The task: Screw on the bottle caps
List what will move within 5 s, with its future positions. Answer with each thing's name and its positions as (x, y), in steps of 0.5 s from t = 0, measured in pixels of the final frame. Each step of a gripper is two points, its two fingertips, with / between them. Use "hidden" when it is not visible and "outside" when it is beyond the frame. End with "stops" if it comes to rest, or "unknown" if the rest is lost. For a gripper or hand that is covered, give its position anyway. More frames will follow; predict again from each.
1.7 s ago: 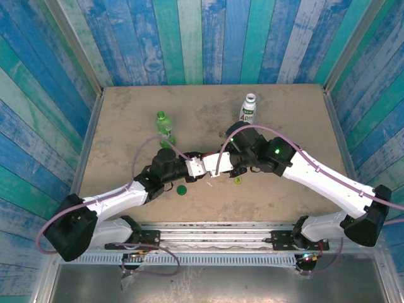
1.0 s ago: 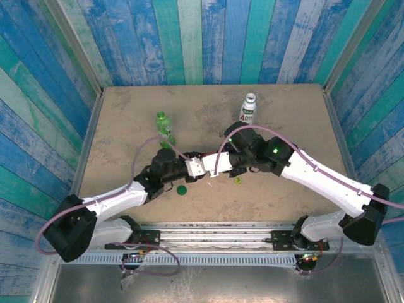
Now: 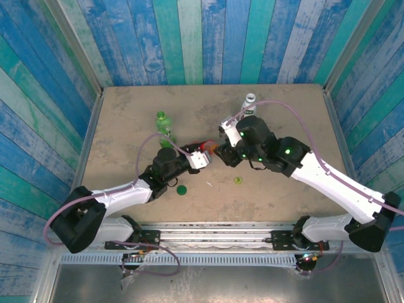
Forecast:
red bottle: (203, 150) (203, 154) (203, 157) stops
robot's left gripper: (207, 143)/(212, 154) (207, 150)/(212, 161) (208, 152)/(212, 164) (208, 152)/(212, 163) (208, 152)/(212, 164) (208, 152)/(212, 164) (206, 149)/(211, 161) (207, 146)/(212, 157) (209, 151)/(213, 163) stops
robot's right gripper: (214, 151)/(225, 142) (223, 168)/(220, 150) (217, 164)/(213, 153) (218, 165)/(213, 154) (217, 165)/(213, 155) (217, 164)/(214, 155) (214, 160)/(213, 152) (211, 154)/(218, 149) (222, 166)/(222, 151) (218, 166)/(215, 156) (217, 164)/(216, 157)

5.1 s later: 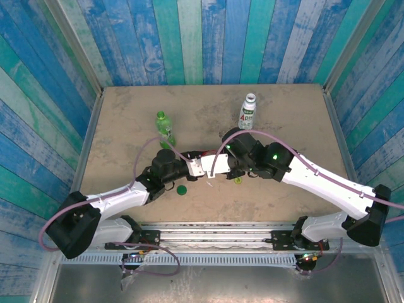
red bottle: (205, 160) (204, 155) (204, 158) (205, 160) (205, 162) (205, 160) (205, 158) (204, 155) (210, 158) (211, 160) (209, 146)
orange cap: hidden (213, 155) hidden hidden hidden (213, 160) (213, 159) (210, 152) (210, 147) (211, 146) (210, 131)
robot's left gripper: (209, 153)/(213, 165) (207, 149)/(212, 161) (209, 152)/(213, 163) (210, 154)/(214, 167) (210, 155)/(214, 167) (209, 154)/(213, 166) (208, 152)/(212, 164) (207, 149)/(211, 161) (213, 149)/(215, 161) (213, 150)/(216, 163) (200, 141)/(211, 161)
robot's right gripper: (217, 163)/(216, 156) (212, 156)/(217, 152) (220, 165)/(224, 148) (219, 169)/(216, 157) (218, 166)/(216, 160) (216, 163)/(217, 157) (213, 159)/(219, 155) (218, 161)/(230, 147) (213, 157)/(220, 143) (207, 153)/(211, 145) (213, 139)/(219, 133)

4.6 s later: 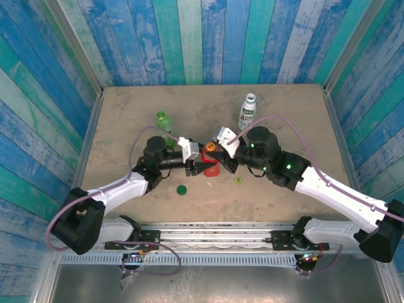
red bottle: (211, 160) (209, 143) (207, 125) (206, 114) stops
orange cap: (211, 146) (210, 127) (208, 108) (208, 97) stops
white bottle: (247, 113) (247, 113) (247, 113) (247, 113) (247, 113) (247, 113) (247, 113) (244, 117) (228, 138) (212, 158) (208, 165)
robot's left gripper: (213, 149)/(216, 163) (193, 140)/(206, 159) (178, 141)/(195, 155) (178, 142)/(195, 156) (182, 143)/(199, 157) (199, 142)/(214, 158) (203, 142)/(217, 158) (203, 142)/(217, 158) (197, 142)/(211, 158) (199, 149)/(209, 167) (207, 152)/(212, 168)
robot's right gripper: (207, 152)/(211, 145) (216, 133)/(222, 128) (206, 104)/(212, 101) (204, 100)/(210, 96) (207, 101)/(221, 92) (238, 97)/(257, 90) (243, 98)/(258, 94) (243, 101)/(251, 98) (225, 121)/(232, 116) (205, 154)/(207, 145) (206, 161)/(206, 152)

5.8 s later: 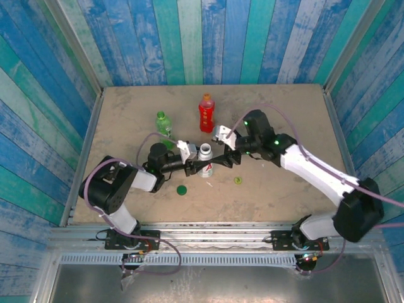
white bottle: (205, 161) (199, 155) (193, 149) (188, 144) (189, 145) (194, 149) (207, 163) stops
dark green cap: (182, 190) (182, 190) (182, 190) (182, 190) (188, 187) (213, 177) hidden hidden hidden hidden hidden
robot's left gripper: (207, 151)/(211, 161) (192, 134)/(199, 142) (184, 134)/(193, 139) (184, 135)/(193, 140) (185, 135)/(194, 141) (191, 136)/(199, 144) (209, 153)/(214, 163) (209, 154)/(215, 166) (207, 154)/(213, 169) (208, 154)/(213, 166) (208, 154)/(212, 164)
robot's right gripper: (210, 161)/(212, 142) (199, 198)/(201, 179) (187, 198)/(188, 180) (182, 196)/(181, 185) (185, 194)/(185, 187) (219, 175)/(223, 169) (247, 162)/(255, 160) (242, 158)/(257, 154) (241, 158)/(257, 153) (241, 157)/(257, 153) (245, 157)/(260, 155)

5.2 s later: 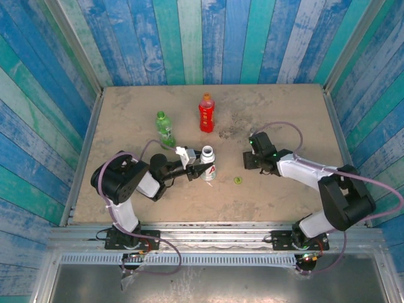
robot's right gripper: (245, 159)/(259, 157) (247, 163)/(258, 162) (247, 162)/(256, 161) (244, 160)/(251, 158) (224, 145)/(232, 142) (207, 147)/(214, 142) (204, 153)/(211, 147) (203, 154)/(210, 147) (202, 156)/(214, 143) (206, 146)/(213, 141) (207, 147)/(210, 144)

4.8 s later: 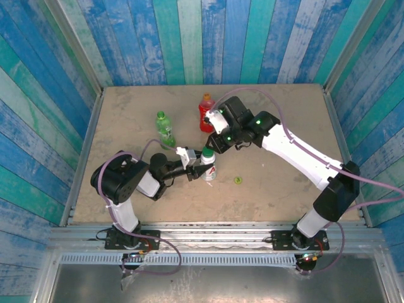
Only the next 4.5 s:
white bottle: (208, 163) (208, 163) (210, 168) (212, 173) (213, 178) (213, 178) (213, 167) (214, 153) (215, 162) (215, 172)
dark green cap: (208, 151) (208, 153) (211, 156) (214, 160) (216, 164) (216, 164) (215, 152) (214, 138) (217, 148) (217, 159)
robot's left gripper: (208, 154)/(212, 165) (208, 154)/(212, 165) (209, 154)/(213, 165) (214, 160)/(216, 172) (218, 167)/(217, 179) (217, 166)/(217, 179) (215, 157)/(217, 169) (213, 138)/(219, 148) (217, 150)/(220, 162) (218, 160)/(219, 173)
robot's right gripper: (207, 146)/(212, 143) (208, 148)/(210, 147) (213, 156)/(217, 153) (218, 169)/(221, 151) (219, 174)/(214, 157) (217, 170)/(214, 160) (215, 160)/(214, 151) (212, 139)/(219, 134) (220, 165)/(224, 148) (213, 165)/(213, 152)

